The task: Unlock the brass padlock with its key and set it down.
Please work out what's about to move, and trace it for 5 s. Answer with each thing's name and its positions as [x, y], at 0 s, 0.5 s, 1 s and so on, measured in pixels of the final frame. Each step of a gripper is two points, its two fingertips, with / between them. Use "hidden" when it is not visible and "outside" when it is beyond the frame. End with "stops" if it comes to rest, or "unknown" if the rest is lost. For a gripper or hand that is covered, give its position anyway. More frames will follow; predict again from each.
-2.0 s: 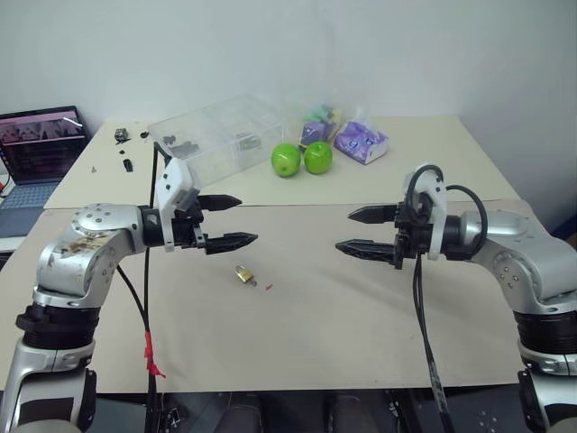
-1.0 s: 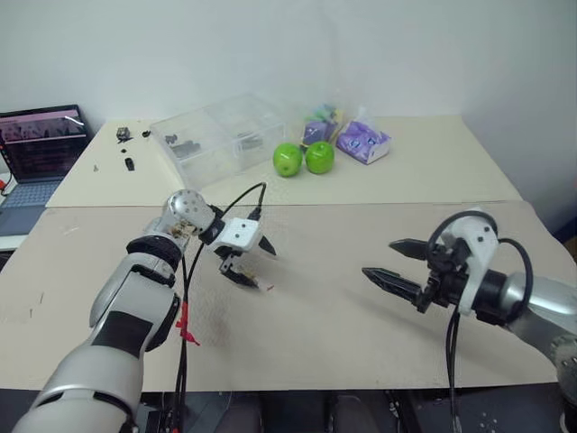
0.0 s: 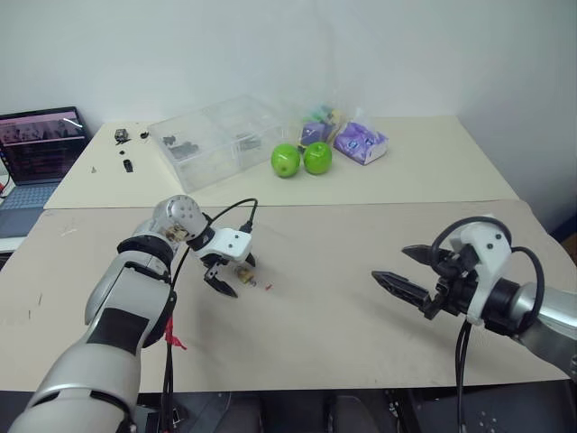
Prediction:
brass padlock: [243, 274] [244, 277] [280, 278] [295, 273] [305, 269] [309, 264] [312, 260] [317, 250] [317, 246] stops
small silver key: [252, 283] [256, 283] [293, 282] [309, 276] [319, 272] [324, 267] [327, 262] [332, 249] [332, 245] stops
left gripper: [238, 298]/[255, 267] [246, 287]/[252, 276] [284, 286]/[288, 274] [299, 281]/[301, 269] [310, 279]/[311, 266] [314, 273]/[315, 259] [318, 269]/[318, 254] [322, 258]/[322, 244] [322, 253]/[322, 239] [325, 251]/[323, 238] [327, 253]/[325, 240]
right gripper: [371, 272]/[402, 250] [372, 271]/[403, 248] [366, 272]/[397, 248] [357, 275]/[380, 244] [346, 283]/[361, 241] [337, 278]/[346, 244] [330, 264]/[336, 244] [332, 259]/[338, 244] [336, 254]/[341, 246] [338, 250]/[341, 244] [336, 244]/[341, 235]

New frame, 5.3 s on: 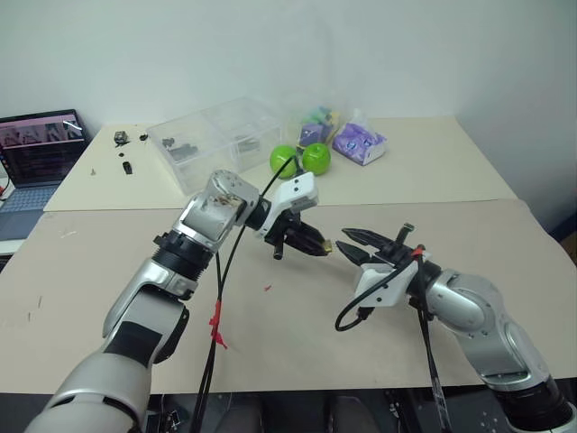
brass padlock: [322, 244] [322, 242] [321, 243] [321, 244] [321, 244] [320, 243] [319, 242] [319, 240] [327, 242] [332, 244] [336, 250]
small silver key: [337, 245] [337, 242] [336, 243] [335, 244] [335, 243] [335, 243] [334, 243] [334, 243] [342, 244] [348, 246] [351, 253]
left gripper: [328, 253]/[325, 242] [328, 251]/[326, 239] [327, 252]/[325, 239] [326, 253]/[325, 240] [326, 253]/[325, 239] [326, 252]/[324, 239] [324, 251]/[324, 237] [323, 249]/[325, 235] [331, 251]/[333, 237] [338, 254]/[338, 239] [340, 261]/[341, 246]
right gripper: [335, 241]/[342, 230] [342, 242]/[347, 231] [345, 243]/[349, 231] [340, 244]/[344, 230] [338, 245]/[341, 235] [338, 244]/[339, 239] [337, 244]/[338, 240] [336, 244]/[338, 241] [337, 258]/[339, 240] [347, 257]/[351, 233] [340, 261]/[346, 237]

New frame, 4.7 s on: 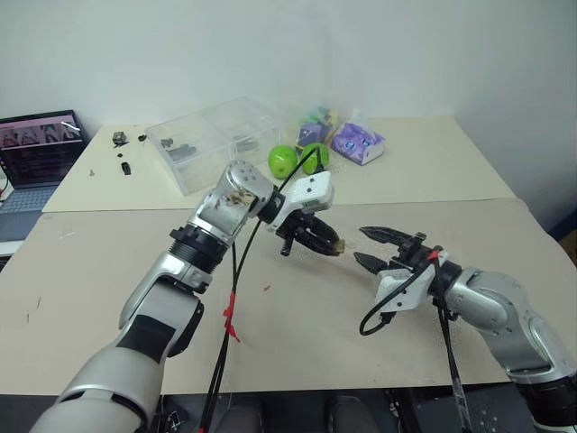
brass padlock: [334, 244] [337, 254] [337, 257] [337, 260] [334, 262] [332, 269] [332, 271] [327, 274] stops
small silver key: [350, 246] [352, 258] [352, 261] [352, 263] [349, 266] [346, 272] [345, 275] [342, 279] stops
left gripper: [339, 254]/[339, 240] [341, 265]/[343, 250] [340, 268]/[343, 253] [339, 271]/[343, 255] [336, 273]/[340, 258] [334, 279]/[337, 263] [334, 279]/[338, 265] [329, 285]/[333, 270] stops
right gripper: [353, 253]/[359, 229] [332, 267]/[338, 242] [332, 270]/[338, 244] [333, 272]/[338, 246] [338, 273]/[340, 247] [325, 283]/[327, 259] [332, 291]/[331, 267] [336, 281]/[335, 257] [334, 282]/[333, 257] [334, 282]/[332, 268] [334, 281]/[332, 269]

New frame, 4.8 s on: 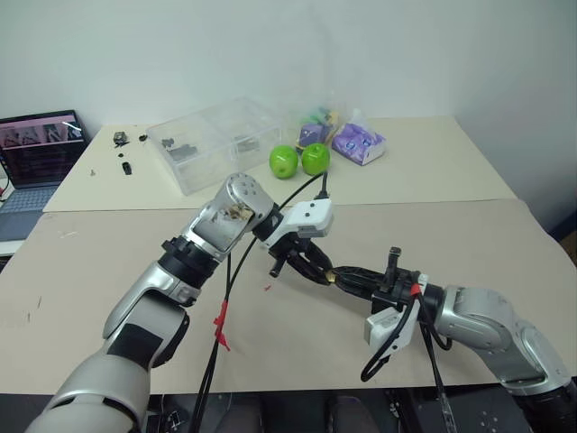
brass padlock: [327, 274] [328, 274] [329, 274] [329, 274] [323, 269] [341, 265] [356, 256] [354, 249] [352, 244] [354, 240] [356, 235]
small silver key: [342, 280] [342, 280] [343, 280] [343, 281] [340, 275] [358, 270] [373, 261] [370, 254] [369, 249] [370, 244] [372, 239]
left gripper: [329, 285]/[333, 270] [330, 284]/[334, 269] [332, 284]/[336, 268] [333, 283]/[337, 268] [332, 295]/[342, 262] [329, 260]/[335, 224] [334, 234]/[336, 218] [345, 240]/[347, 235] [351, 243]/[352, 238] stops
right gripper: [334, 281]/[332, 270] [334, 281]/[332, 269] [334, 282]/[332, 268] [334, 282]/[332, 268] [328, 276]/[327, 263] [345, 271]/[345, 259] [360, 262]/[361, 250] [358, 255]/[359, 242] [356, 251]/[357, 237] [357, 246]/[358, 233] [359, 242]/[360, 228]

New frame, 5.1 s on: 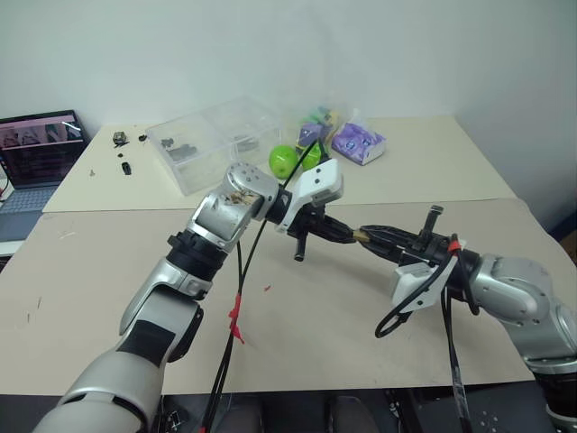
brass padlock: [356, 235] [373, 224] [376, 215] [370, 220] [363, 224] [357, 229] [356, 233] [383, 231] [366, 237] [321, 255] [301, 270]
small silver key: [372, 238] [390, 227] [394, 218] [388, 223] [380, 228] [374, 233] [372, 240] [397, 239] [381, 244] [335, 259] [314, 273]
left gripper: [355, 242]/[356, 237] [355, 246]/[357, 243] [351, 249]/[353, 245] [350, 249]/[352, 246] [354, 245]/[355, 242] [354, 244]/[355, 241] [352, 244]/[354, 241] [333, 244]/[335, 241] [302, 258]/[304, 229] [276, 264]/[279, 225] [269, 266]/[271, 226]
right gripper: [359, 241]/[361, 227] [376, 228]/[379, 216] [379, 221]/[382, 207] [371, 226]/[375, 213] [364, 230]/[367, 216] [358, 235]/[362, 222] [356, 241]/[360, 228] [381, 239]/[386, 228] [364, 244]/[368, 235] [320, 261]/[323, 252] [300, 275]/[303, 266]

